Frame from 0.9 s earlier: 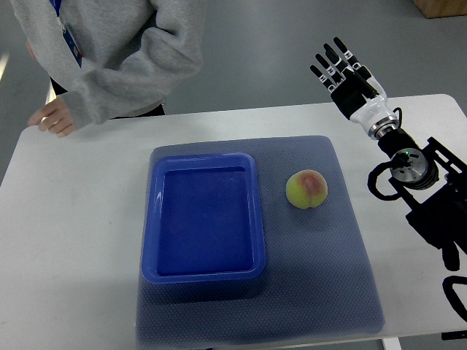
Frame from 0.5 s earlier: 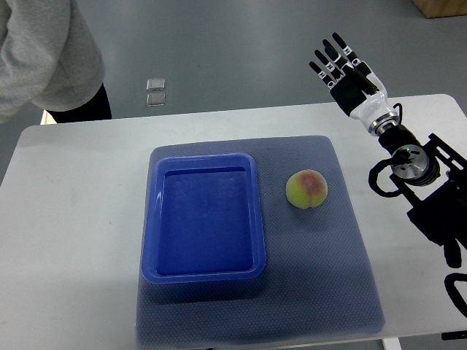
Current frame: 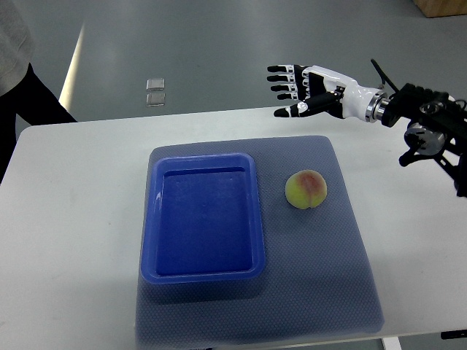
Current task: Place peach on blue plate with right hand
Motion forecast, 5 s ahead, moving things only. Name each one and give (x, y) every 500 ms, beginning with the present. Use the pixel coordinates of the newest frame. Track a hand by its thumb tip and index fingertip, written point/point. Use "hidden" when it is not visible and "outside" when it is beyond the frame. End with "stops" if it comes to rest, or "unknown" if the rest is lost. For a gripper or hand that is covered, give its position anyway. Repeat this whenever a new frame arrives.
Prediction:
yellow-red peach: (306, 189) (306, 189) (306, 189) (306, 189) (305, 189) (292, 115) (252, 127) (196, 195) (189, 213) (184, 215) (184, 215)
right hand (black and white robot hand): (275, 113)/(268, 69) (309, 161)/(274, 127) (319, 189)/(287, 158) (317, 203)/(287, 171) (310, 203)/(289, 176) (300, 134)/(270, 101) (261, 146)/(231, 113) (203, 211)/(179, 181) (202, 202)/(178, 174) (228, 97)/(218, 51) (322, 82)/(306, 46)

